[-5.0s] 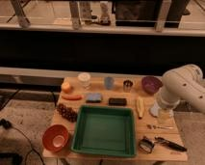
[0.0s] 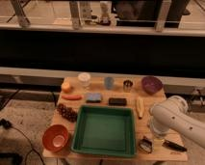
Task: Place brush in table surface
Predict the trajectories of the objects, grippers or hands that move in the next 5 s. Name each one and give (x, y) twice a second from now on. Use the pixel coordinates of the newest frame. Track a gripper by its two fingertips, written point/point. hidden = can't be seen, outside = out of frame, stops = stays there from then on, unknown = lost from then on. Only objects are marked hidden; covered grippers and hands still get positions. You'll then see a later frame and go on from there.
robot's right gripper: (155, 147)/(148, 122) (158, 145)/(153, 120) (159, 143)/(156, 119) (163, 148)/(159, 122) (165, 154)/(160, 127) (163, 156)/(158, 129) (163, 157)/(158, 131) (164, 156)/(159, 132) (165, 156)/(160, 132) (166, 155)/(161, 134) (167, 153)/(162, 135)

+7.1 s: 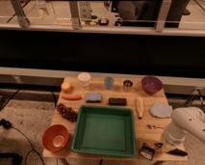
black-handled dish brush: (162, 150) (162, 152) (166, 151) (172, 147) (178, 145) (177, 145) (174, 146) (168, 143) stops
robot's right gripper: (164, 150)/(161, 141) (163, 147)/(162, 145) (166, 145)/(166, 143) (173, 140)/(172, 138) (180, 138)/(179, 136) (179, 140)/(178, 138) (175, 140)/(174, 138) (168, 137)/(167, 135) (163, 136)/(163, 135) stops

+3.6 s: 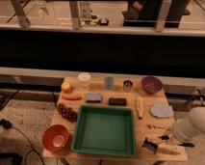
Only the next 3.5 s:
black-handled dish brush: (167, 143) (167, 143) (168, 143) (168, 144) (169, 144) (169, 144) stops
robot's right gripper: (167, 137)/(166, 135) (163, 137)/(162, 135) (163, 137)/(162, 136) (163, 137)/(162, 135) (166, 139)/(165, 135) (171, 146)/(168, 131) (173, 147)/(170, 131) (170, 153)/(164, 129)

